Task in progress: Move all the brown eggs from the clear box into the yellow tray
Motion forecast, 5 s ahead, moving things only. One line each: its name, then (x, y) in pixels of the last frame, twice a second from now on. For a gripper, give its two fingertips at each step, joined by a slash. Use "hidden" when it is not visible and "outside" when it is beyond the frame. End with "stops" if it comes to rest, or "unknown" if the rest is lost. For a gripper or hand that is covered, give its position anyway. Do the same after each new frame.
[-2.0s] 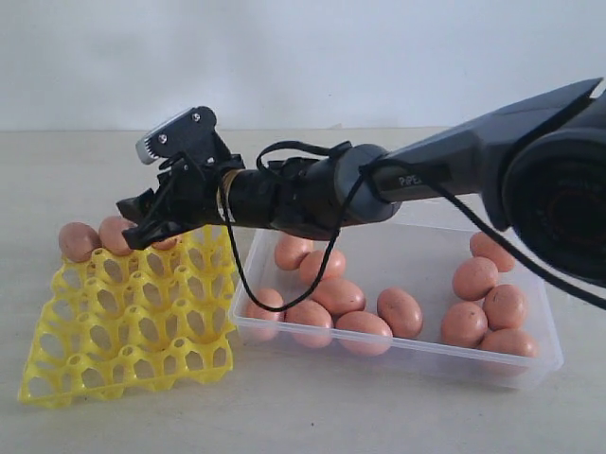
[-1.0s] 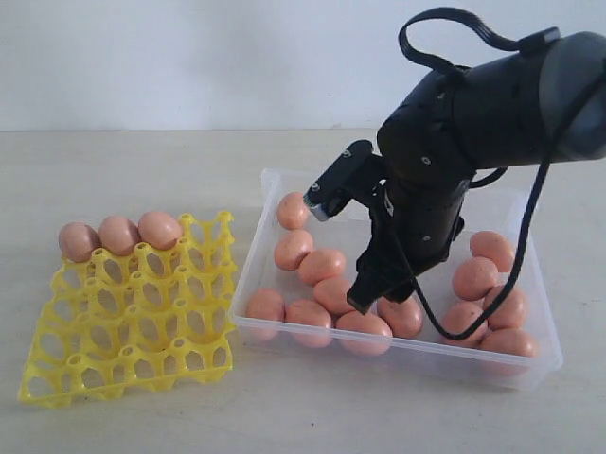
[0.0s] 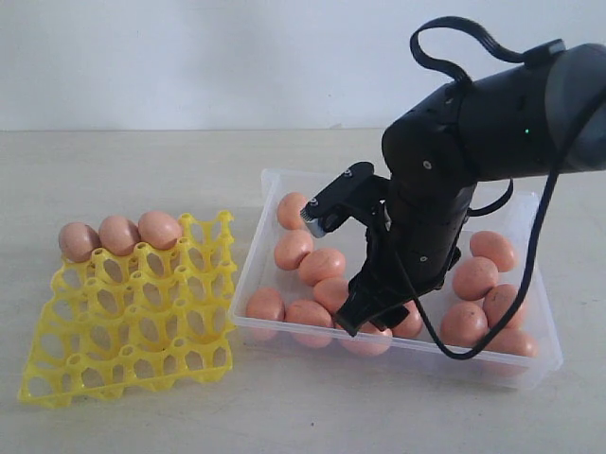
brown egg: (400, 312) (401, 313) (399, 315) (395, 321) (355, 269) (290, 177) (226, 112) (176, 151) (175, 193) (182, 196) (201, 201)
robot's right gripper: (375, 321)/(412, 282) (384, 316)/(418, 275) (384, 323)/(414, 289) (375, 337)/(411, 294) (376, 340)/(403, 308) (300, 206)/(333, 180) (197, 129)/(237, 109) (151, 162)/(190, 142) (154, 213)/(190, 192) (164, 212)/(198, 191) (183, 218)/(216, 198)

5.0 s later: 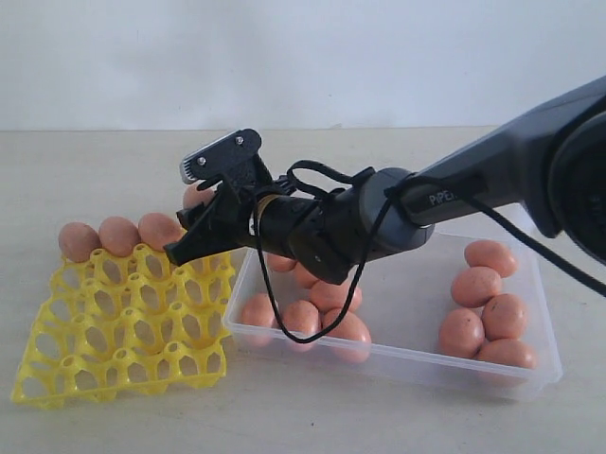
brown egg: (201, 201) (196, 201) (183, 200) (187, 207) (190, 210) (193, 215) (188, 208) (187, 206) (194, 220) (199, 229) (199, 229)
robot's right gripper: (183, 218)/(216, 198) (179, 217)/(212, 198) (166, 218)/(200, 198) (170, 222)/(203, 203) (174, 226)/(207, 207) (176, 231)/(209, 212) (171, 225)/(205, 205) (170, 223)/(203, 203) (172, 234)/(210, 209) (179, 167)/(223, 143) (322, 258)/(358, 220)

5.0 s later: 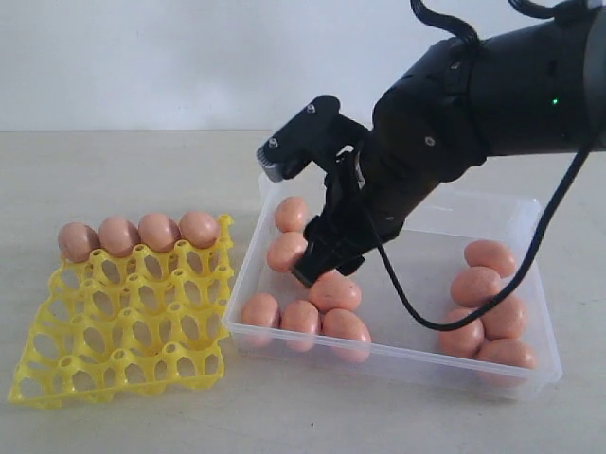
brown egg: (335, 294) (335, 294) (332, 299) (261, 212) (190, 124) (136, 146) (86, 196) (36, 245) (42, 250) (62, 243) (54, 245)
brown egg: (316, 268) (316, 268) (315, 270) (324, 281) (333, 292) (338, 299) (342, 305) (347, 311) stops
brown egg: (287, 252) (287, 252) (287, 252) (297, 258) (308, 265) (314, 271) (320, 276) (326, 282) stops
robot's right gripper: (322, 258)/(358, 220) (337, 286)/(362, 240) (332, 326)/(348, 279) (327, 314)/(343, 275) (200, 156)/(236, 122) (74, 204)/(124, 177) (21, 242)/(70, 214) (1, 279)/(46, 250) (33, 271)/(74, 243) (46, 268)/(85, 243) (40, 267)/(81, 243)

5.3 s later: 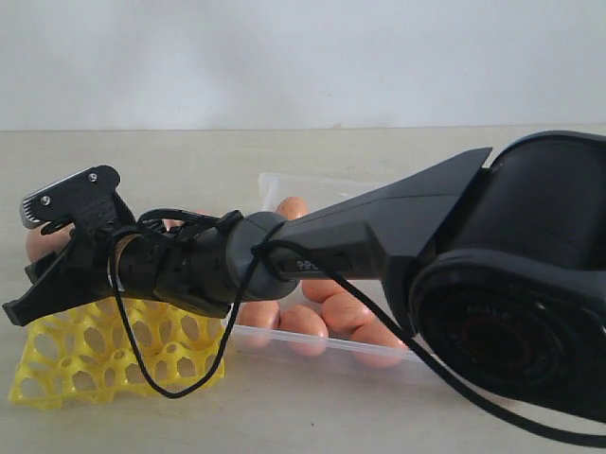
brown egg: (49, 247) (52, 249) (53, 253) (53, 255) (54, 258) hidden (62, 270) stops
brown egg: (327, 283) (327, 283) (327, 283) (327, 283) (327, 283) (327, 283) (327, 283) (327, 283) (331, 282) (339, 279) (341, 277)
robot's right gripper: (34, 270)/(75, 247) (34, 275)/(75, 251) (35, 278)/(75, 253) (34, 279)/(73, 251) (28, 283)/(77, 246) (43, 248)/(92, 210) (129, 184)/(173, 142) (318, 264)/(326, 209) (305, 284)/(306, 233) (328, 281)/(328, 230) (323, 273)/(343, 225)

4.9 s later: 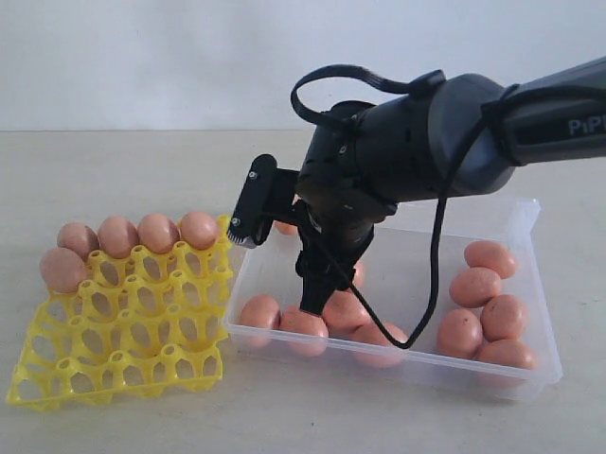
brown egg: (347, 312) (346, 312) (344, 312) (349, 307) (364, 303) (376, 306) (382, 309) (382, 310) (384, 309) (386, 308) (390, 307)
brown egg: (341, 277) hidden hidden hidden (276, 266) (277, 267) (282, 269) (296, 272) (321, 279) (338, 287) (339, 292)
robot's right gripper: (325, 273)/(340, 224) (309, 270)/(338, 228) (285, 288)/(318, 250) (280, 299)/(317, 264) (314, 288)/(346, 244) (347, 295)/(380, 252) (367, 308)/(396, 261) (362, 316)/(385, 267) (364, 327)/(380, 275) (372, 315)/(387, 264) (372, 311)/(385, 260)

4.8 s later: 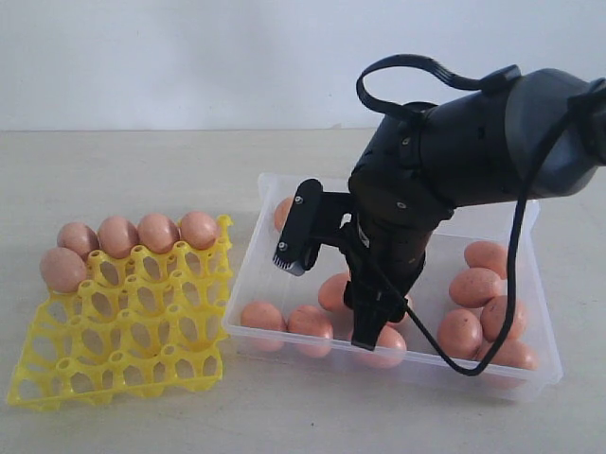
brown egg: (388, 306) (391, 308) (390, 308) (354, 294) (200, 243) (99, 215) (89, 228) (94, 249) (95, 253) (96, 243) (98, 236)
brown egg: (340, 292) (336, 293) (323, 302) stops
robot's right gripper: (371, 310)/(384, 258) (382, 327)/(392, 277) (380, 334)/(390, 284) (360, 306)/(375, 266) (155, 188)/(191, 150) (56, 223)/(99, 197) (69, 255)/(110, 229) (66, 263)/(106, 237) (71, 273)/(110, 247) (60, 259)/(100, 232) (73, 253)/(112, 227)

